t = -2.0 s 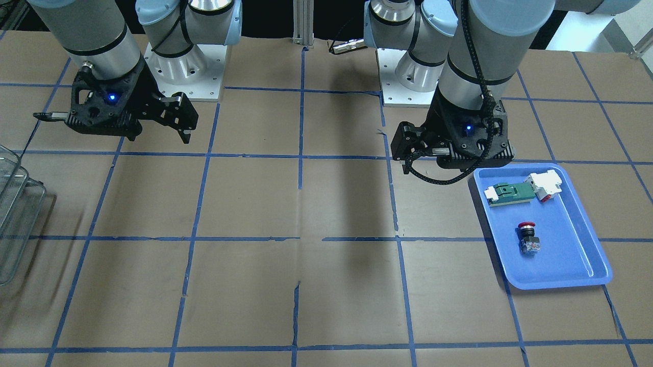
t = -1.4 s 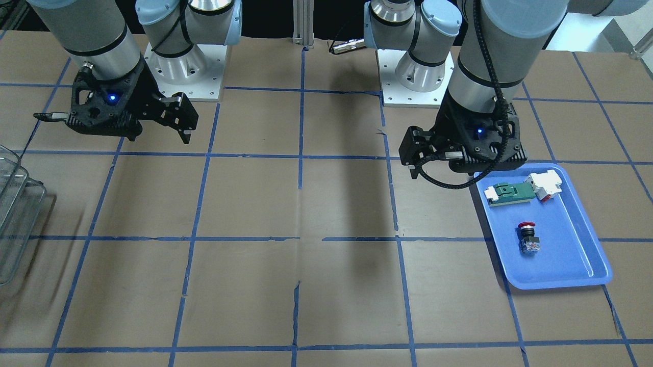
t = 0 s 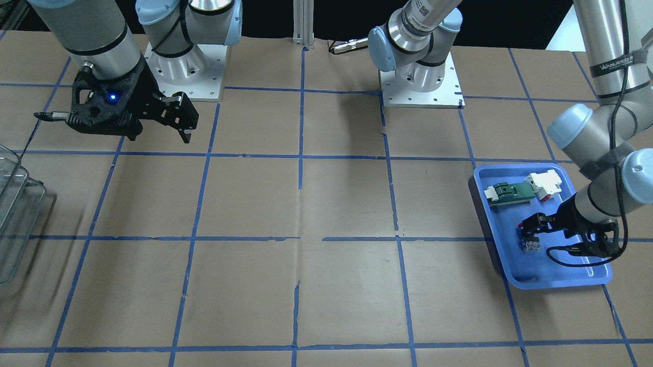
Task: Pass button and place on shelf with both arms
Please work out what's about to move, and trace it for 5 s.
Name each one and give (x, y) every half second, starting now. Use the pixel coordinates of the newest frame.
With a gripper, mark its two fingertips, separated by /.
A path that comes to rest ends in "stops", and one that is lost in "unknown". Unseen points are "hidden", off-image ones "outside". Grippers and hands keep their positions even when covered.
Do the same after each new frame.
red-capped push button: (529, 238) (529, 245) (530, 253) (531, 261) (449, 259) (365, 245) (287, 220) (253, 200) (229, 181) (206, 163) (207, 154)
robot's left gripper: (563, 234)/(526, 234) (539, 233)/(514, 231) (538, 235)/(525, 233) (540, 255)/(526, 247) (463, 266)/(452, 251) (378, 261)/(375, 245) (293, 242)/(296, 227) (236, 210)/(244, 197) (213, 190)/(224, 180) (210, 186)/(220, 175) (208, 179)/(218, 169)
robot's right gripper: (187, 140)/(136, 138) (187, 141)/(137, 138) (187, 142)/(137, 140) (184, 154)/(132, 153) (196, 151)/(144, 163) (158, 130)/(113, 163) (180, 115)/(152, 161) (196, 135)/(173, 179) (203, 141)/(191, 179) (203, 134)/(191, 170) (211, 123)/(198, 157)

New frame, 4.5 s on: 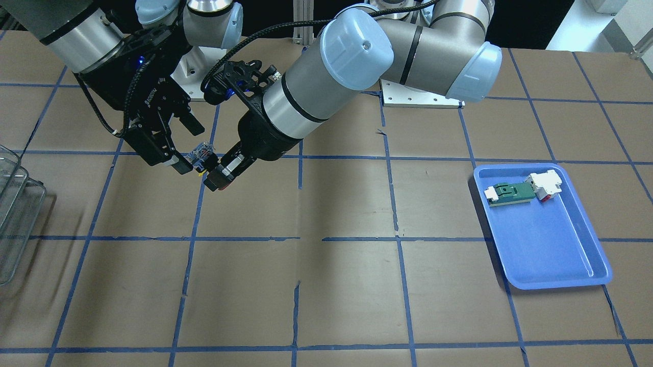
red-capped push button: (206, 163) (207, 154) (208, 145) (207, 138) (207, 134) (208, 131) (208, 130) (190, 135) (123, 157) hidden hidden
robot's left gripper: (210, 186)/(220, 175) (208, 179)/(219, 169) (209, 168)/(219, 158) (207, 162)/(217, 151) (206, 160)/(216, 150) (207, 159)/(216, 148) (208, 158)/(217, 146) (207, 164)/(221, 134) (250, 185)/(252, 140) (338, 195)/(316, 151) (415, 196)/(373, 166)
robot's right gripper: (202, 134)/(190, 170) (211, 123)/(198, 157) (206, 123)/(190, 155) (209, 116)/(192, 148) (213, 113)/(197, 141) (209, 118)/(201, 132) (209, 117)/(201, 130) (208, 117)/(200, 130) (147, 135)/(134, 149) (9, 169)/outside outside

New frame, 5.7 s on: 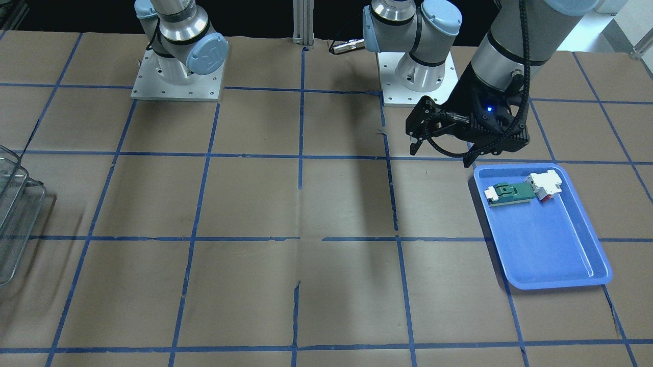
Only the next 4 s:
robot's left gripper: (461, 164)/(413, 153) (469, 160)/(420, 152) (483, 160)/(433, 154) stops
robot's right gripper: outside outside outside outside (70, 148)/(11, 173) (146, 138)/(86, 155) (178, 131)/(120, 139) (186, 136)/(132, 136) (173, 137)/(120, 134)

